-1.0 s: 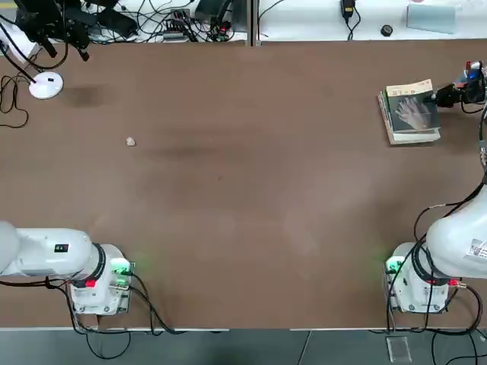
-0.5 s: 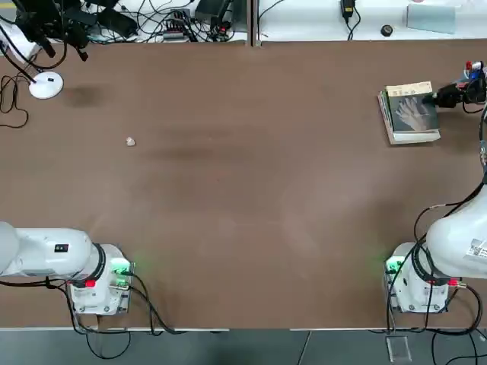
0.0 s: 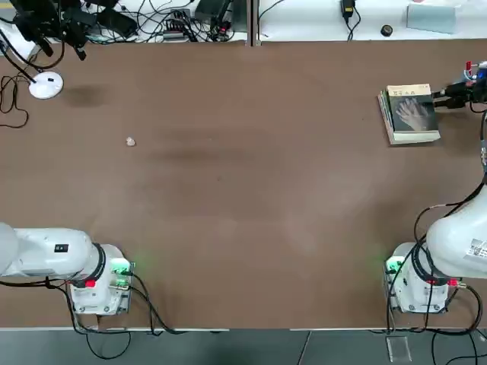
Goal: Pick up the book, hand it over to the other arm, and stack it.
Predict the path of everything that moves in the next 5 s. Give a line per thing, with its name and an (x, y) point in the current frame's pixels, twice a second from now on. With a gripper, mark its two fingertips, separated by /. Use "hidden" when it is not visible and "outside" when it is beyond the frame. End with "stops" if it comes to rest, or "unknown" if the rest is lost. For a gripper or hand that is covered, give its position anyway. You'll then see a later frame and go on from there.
left gripper: (50, 56)/(83, 59) (50, 56)/(83, 59) (50, 55)/(83, 59) (50, 53)/(82, 57) (47, 51)/(80, 54) (43, 47)/(75, 51) (40, 46)/(73, 49) stops
right gripper: (431, 95)/(433, 104) (440, 93)/(442, 103) (444, 83)/(447, 95) (447, 65)/(453, 79) (443, 54)/(454, 68) (432, 51)/(447, 61) (422, 48)/(442, 55) (413, 45)/(438, 48) (414, 37)/(442, 39) (424, 28)/(457, 29) (429, 12)/(463, 15)

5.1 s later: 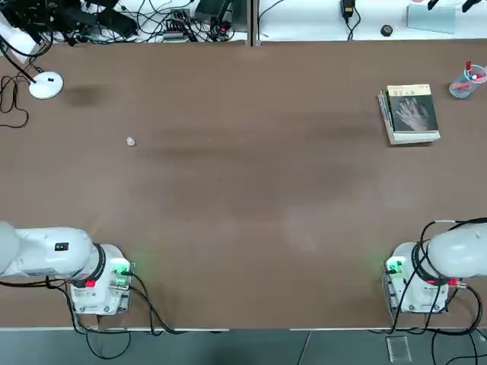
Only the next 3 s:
right gripper: (429, 9)/(464, 11) (438, 8)/(475, 9) (435, 9)/(473, 11) (433, 11)/(470, 13) (432, 11)/(469, 13) stops

